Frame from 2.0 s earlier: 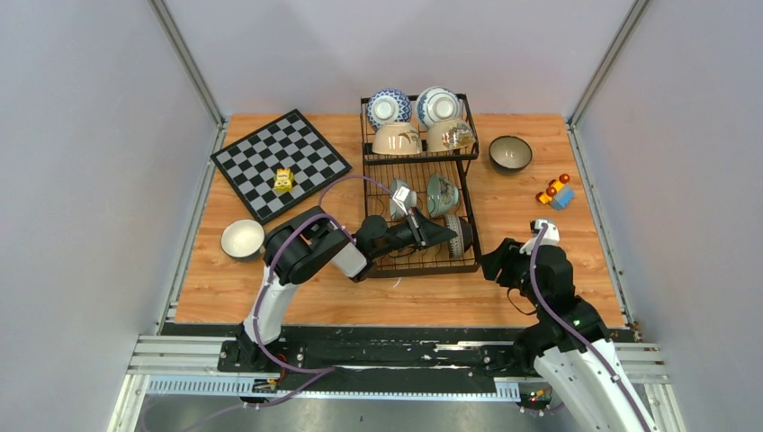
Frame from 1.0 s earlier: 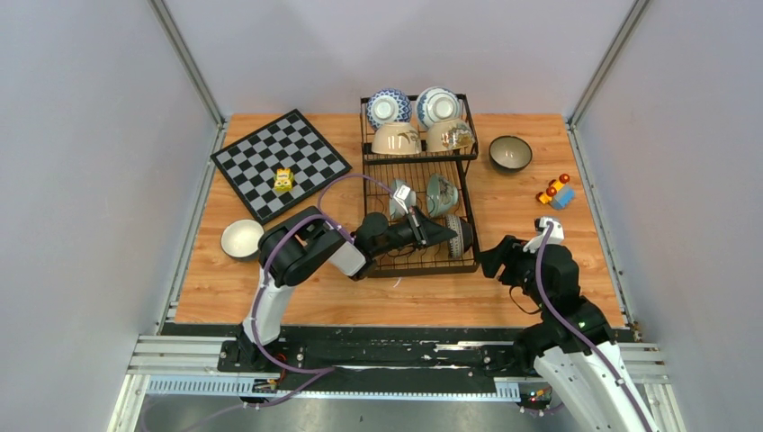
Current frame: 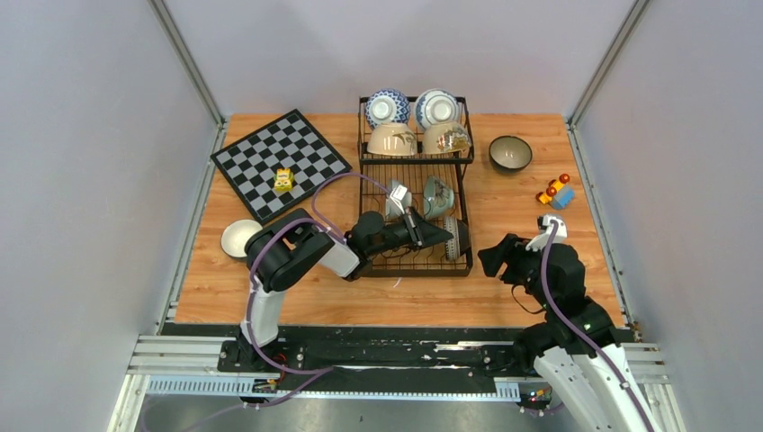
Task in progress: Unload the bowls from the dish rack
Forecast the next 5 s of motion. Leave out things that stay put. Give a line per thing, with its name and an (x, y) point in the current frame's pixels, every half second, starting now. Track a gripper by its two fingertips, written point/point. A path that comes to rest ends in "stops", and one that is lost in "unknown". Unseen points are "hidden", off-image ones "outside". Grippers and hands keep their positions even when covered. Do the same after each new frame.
dark patterned bowl: (457, 237) (454, 238) (452, 239) (447, 240) (445, 241) (440, 242) (437, 244) (435, 245) (432, 246) (435, 246) (440, 247)
beige floral bowl: (446, 138) (444, 139) (442, 140) (441, 140) (439, 142) stops
robot's left gripper: (452, 234)/(452, 234) (447, 234)/(447, 234) (446, 235)/(446, 235) (440, 237)/(440, 237) (440, 237)/(440, 237) (436, 240)/(436, 240) (432, 243)/(432, 244) (428, 246)/(429, 246) (426, 247)/(426, 247) (423, 248)/(424, 248) (440, 248)/(441, 248)
robot's right gripper: (480, 251)/(502, 254) (479, 259)/(498, 263) (473, 261)/(489, 265) (463, 257)/(478, 261) (460, 257)/(475, 260) (460, 258)/(474, 261) (460, 258)/(473, 261) (462, 258)/(476, 261) (463, 260)/(476, 263) (459, 261)/(473, 264) (453, 267)/(466, 269)

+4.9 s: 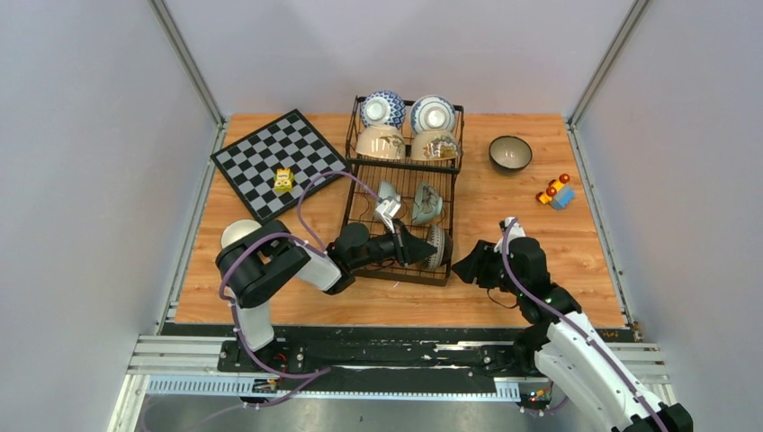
dark patterned bowl: (439, 247) (446, 245) (454, 244) stops
robot's left gripper: (437, 248)/(437, 248) (451, 244)/(452, 244) (451, 245)/(452, 245) (455, 243)/(455, 243) (457, 241)/(458, 242) (457, 241)/(459, 242) (449, 221)/(455, 228) (436, 228)/(444, 229) (434, 240)/(448, 238) (447, 239)/(453, 237) (457, 242)/(457, 242)
robot's right gripper: (453, 266)/(467, 268) (460, 269)/(468, 270) (471, 266)/(471, 266) (472, 265)/(472, 265) (473, 265)/(474, 266) (471, 266)/(485, 269) stops

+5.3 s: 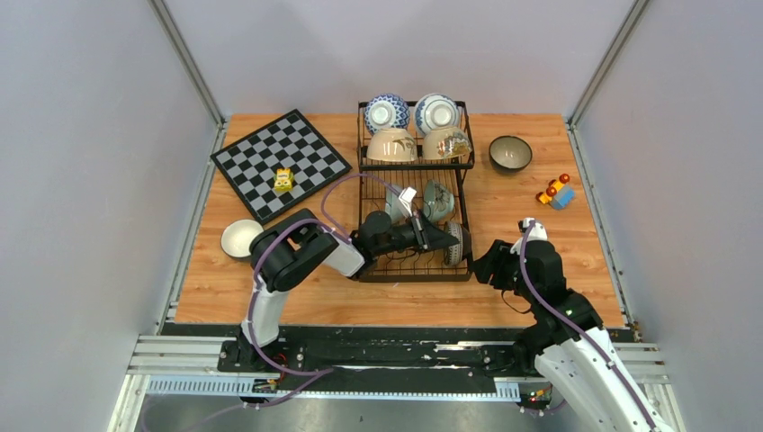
robot's left gripper: (458, 240)/(459, 240) (455, 239)/(455, 239) (452, 240)/(453, 240) (452, 240)/(452, 240) (454, 240)/(454, 240) (460, 243)/(460, 243) (461, 247)/(461, 247) (461, 254)/(461, 254) (450, 262)/(450, 262) (459, 235)/(459, 235) (437, 235)/(445, 246)

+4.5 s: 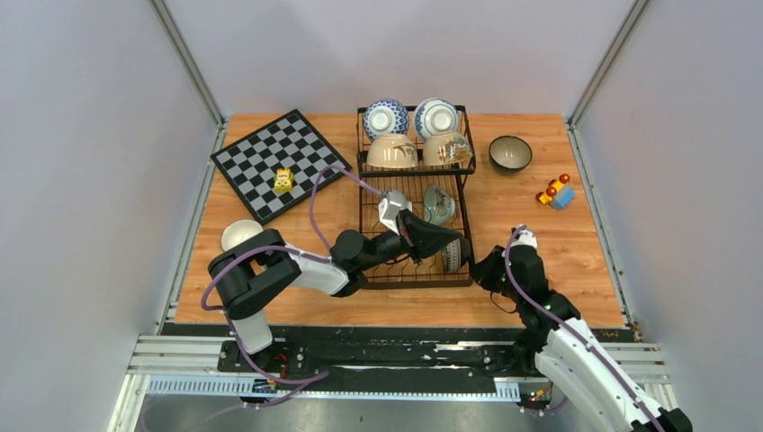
plain pale green bowl: (398, 208) (401, 209) (402, 210) (402, 209) (403, 207) (403, 206) (403, 206) (404, 206) (408, 207) (405, 214) (397, 229)
robot's left gripper: (459, 235)/(459, 235) (434, 235)/(443, 246) (384, 227)/(412, 236) (380, 222)/(403, 231) (392, 215)/(409, 222) (393, 221)/(409, 226) (399, 212)/(409, 216) (408, 210)/(409, 210) (413, 210)/(413, 210) (413, 210)/(413, 210) (398, 230)/(398, 230)
robot's right gripper: (473, 268)/(475, 269) (476, 264)/(488, 267) (474, 255)/(488, 257) (472, 254)/(486, 255) (472, 255)/(485, 256) (472, 257)/(485, 258) (470, 259)/(483, 260) (470, 260)/(483, 261) (470, 260)/(482, 261) (470, 260)/(482, 261) (469, 254)/(482, 254)

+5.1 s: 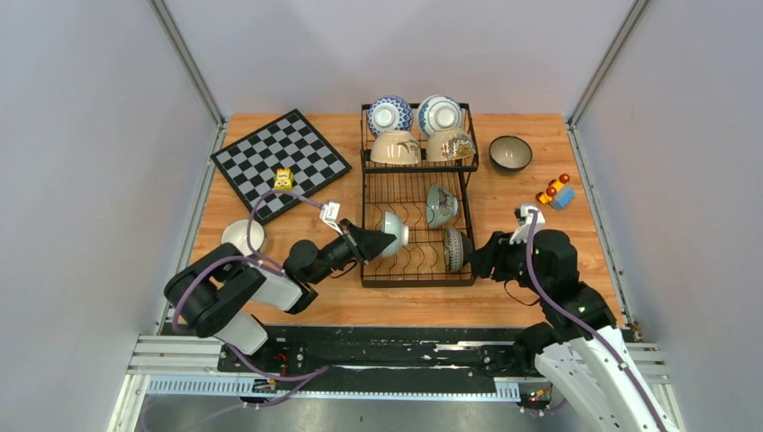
plain pale green bowl: (395, 233) (374, 234) (365, 244) (371, 255) (374, 266) (376, 270) (384, 272) (432, 259) (508, 234) (527, 233) (520, 208)
robot's left gripper: (395, 235)/(395, 235) (383, 237)/(384, 238) (374, 264)/(375, 265) (378, 284)/(378, 285) (377, 295)/(377, 296) (377, 295)/(377, 296) (378, 281)/(379, 301) (348, 240)/(378, 273) (329, 252)/(367, 263) (326, 263)/(362, 270) (324, 263)/(360, 271)
robot's right gripper: (467, 255)/(480, 253) (464, 245)/(477, 240) (441, 238)/(454, 229) (405, 241)/(423, 227) (387, 254)/(404, 237) (391, 258)/(398, 251) (392, 253)/(392, 253) (454, 242)/(454, 242) (533, 240)/(533, 240) (546, 247)/(546, 247) (535, 220)/(535, 220)

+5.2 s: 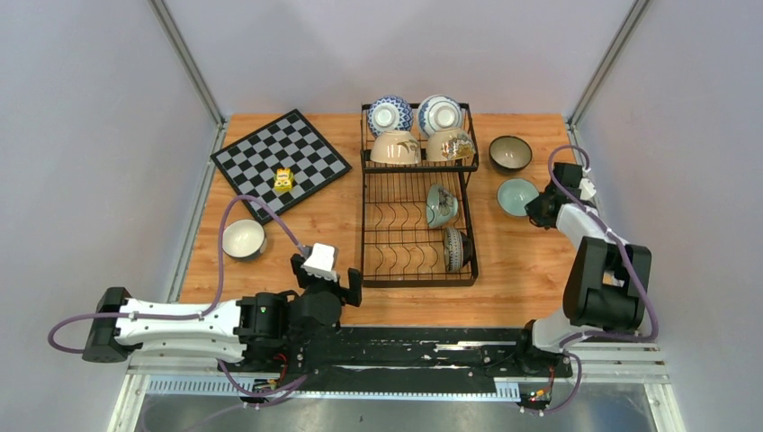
robot's left gripper: (325, 261)/(362, 270) (335, 260)/(371, 272) (348, 254)/(384, 267) (390, 237)/(417, 247) (415, 223)/(435, 228) (426, 206)/(442, 209) (435, 210)/(446, 212) (443, 212)/(446, 212) (445, 205)/(445, 205) stops
robot's right gripper: (531, 213)/(531, 213) (523, 211)/(528, 217) (522, 194)/(534, 206) (485, 240)/(499, 247) (477, 244)/(490, 249) (477, 236)/(491, 239) stops

